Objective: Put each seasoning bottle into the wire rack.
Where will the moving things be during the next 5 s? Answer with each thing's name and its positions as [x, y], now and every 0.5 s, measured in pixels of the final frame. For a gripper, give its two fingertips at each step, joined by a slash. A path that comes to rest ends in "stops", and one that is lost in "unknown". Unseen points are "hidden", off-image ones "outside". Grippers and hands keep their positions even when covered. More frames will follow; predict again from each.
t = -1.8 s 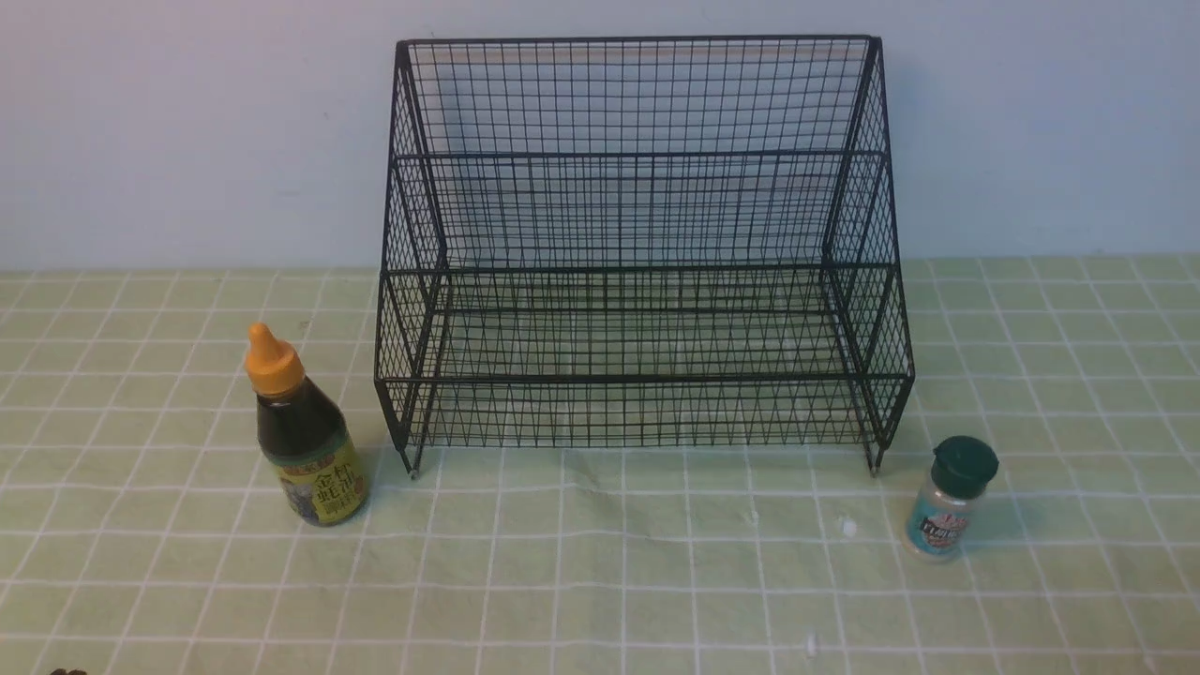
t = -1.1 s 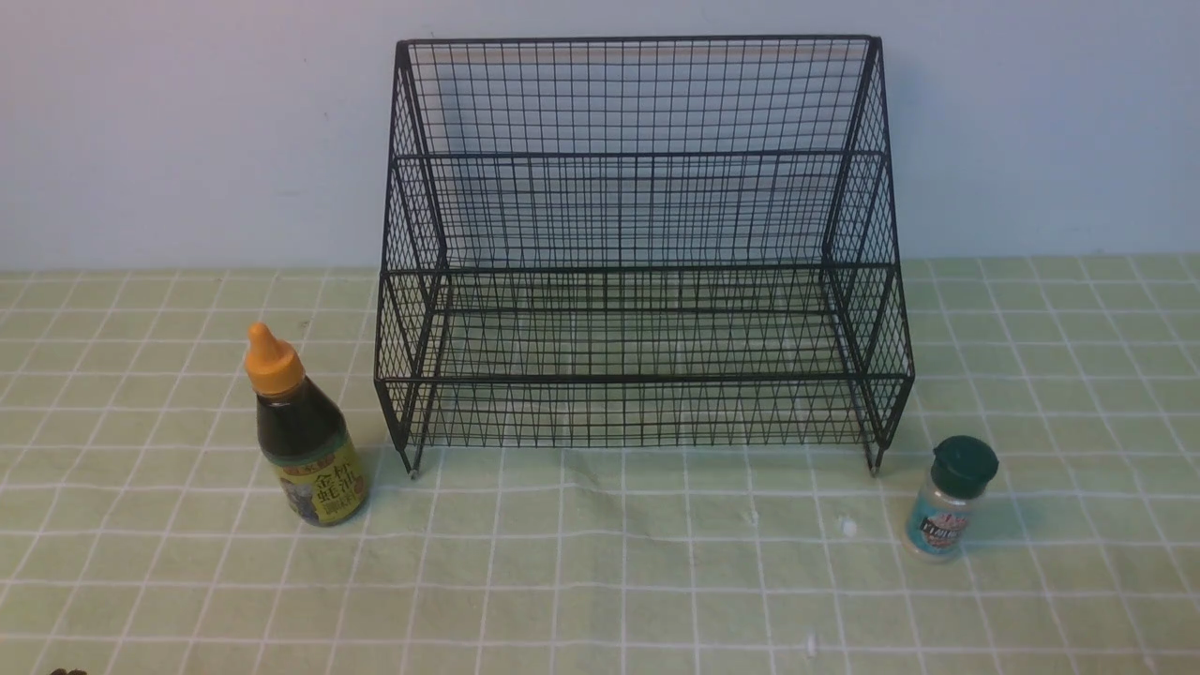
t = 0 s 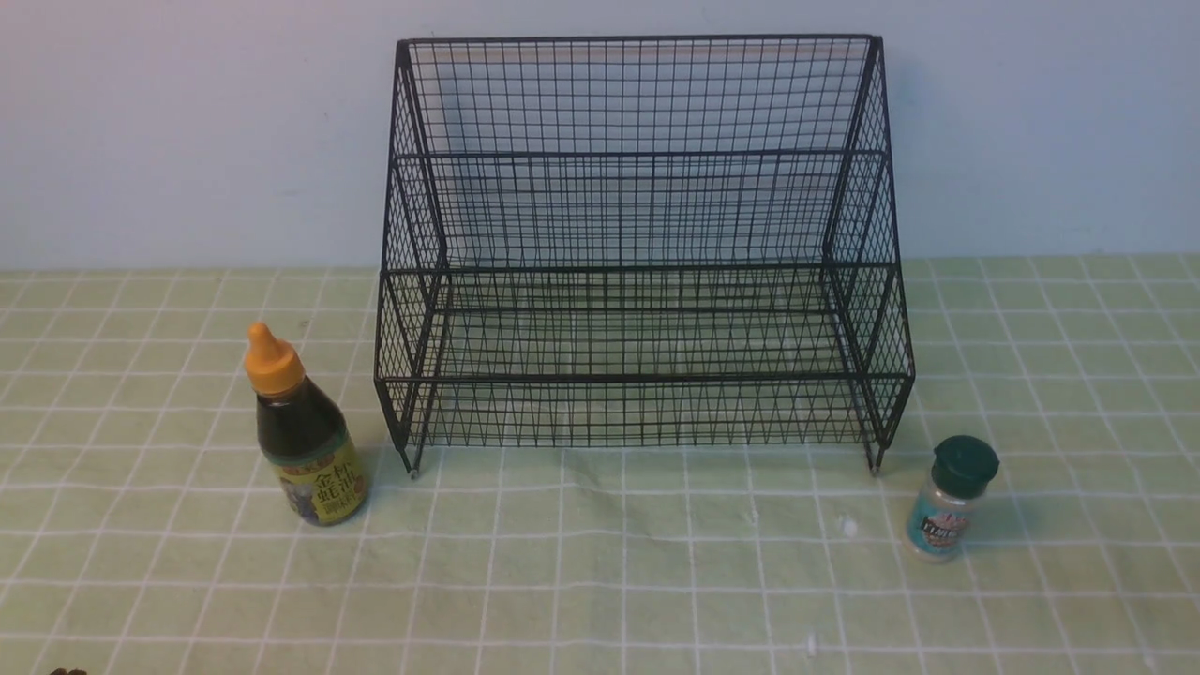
green-capped seasoning shaker: [951, 497] [951, 497] [951, 497] [951, 497] [973, 478] [974, 396] [903, 291] [872, 313] [845, 334] [830, 353] [827, 356]
robot's right gripper: outside outside [1049, 436]/[1065, 433] [927, 462]/[1010, 444] [935, 496]/[986, 484] [977, 337]/[1034, 324] [881, 272]/[932, 263] [845, 309]/[891, 300] [819, 335]/[863, 318] [800, 340]/[846, 320] [803, 283]/[853, 266]

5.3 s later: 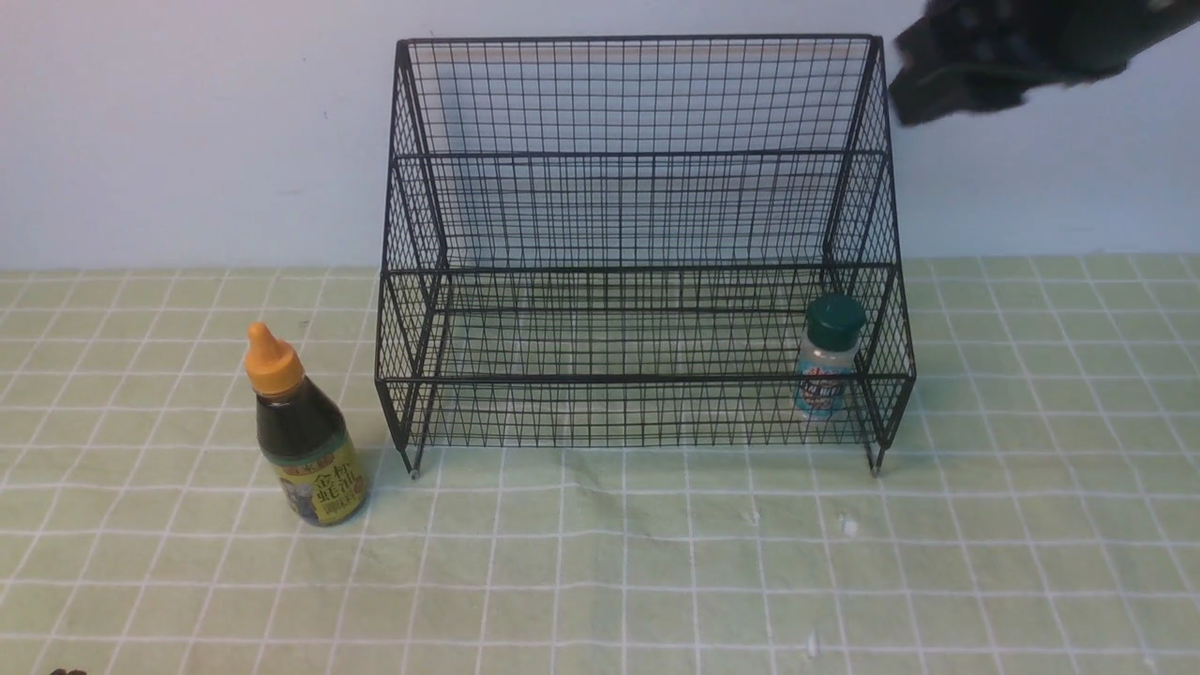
robot's left gripper: outside outside outside outside outside outside outside [46, 628]/[46, 628] outside [143, 385]/[143, 385] [208, 308]/[223, 310]
robot's right gripper: [903, 103]/[956, 88] outside outside outside outside stops

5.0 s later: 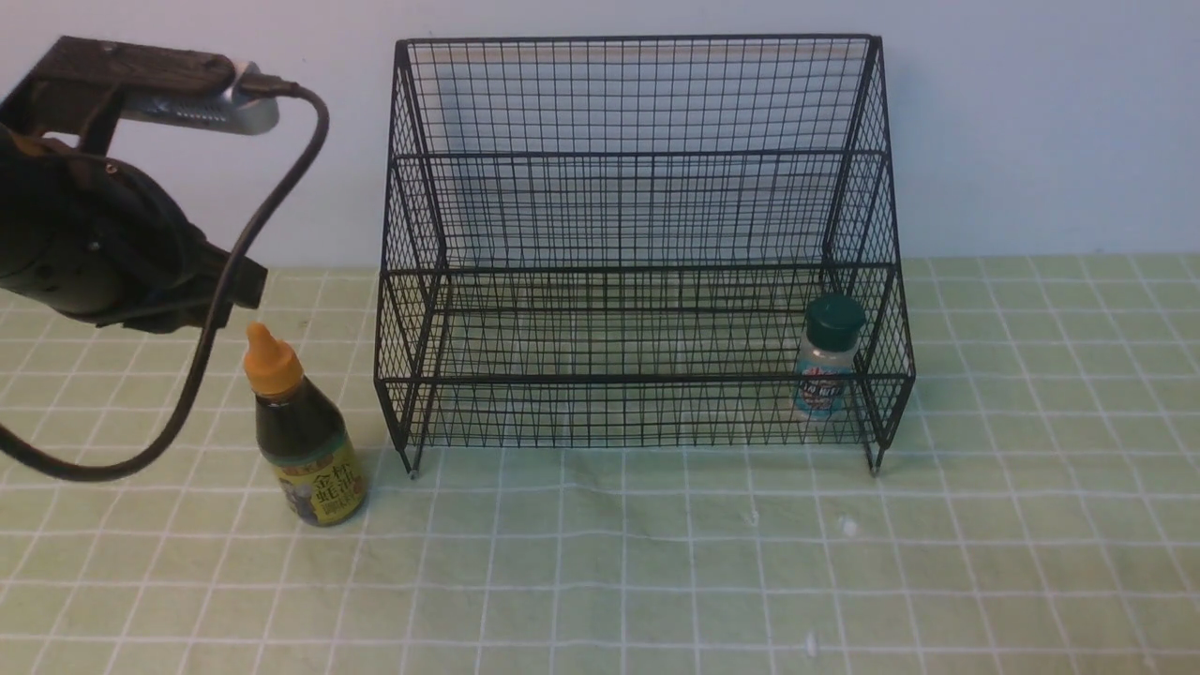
dark sauce bottle with orange cap: [306, 433] [305, 433] [294, 402] [278, 271] [357, 250] [435, 228] [476, 254] [486, 277] stops
robot's left gripper: [208, 308]/[223, 310] [223, 343]/[303, 356] [269, 367]/[308, 372] [209, 108]/[257, 113] outside [442, 87]/[482, 94] [463, 188]/[499, 195] [452, 210]/[506, 221] outside outside outside

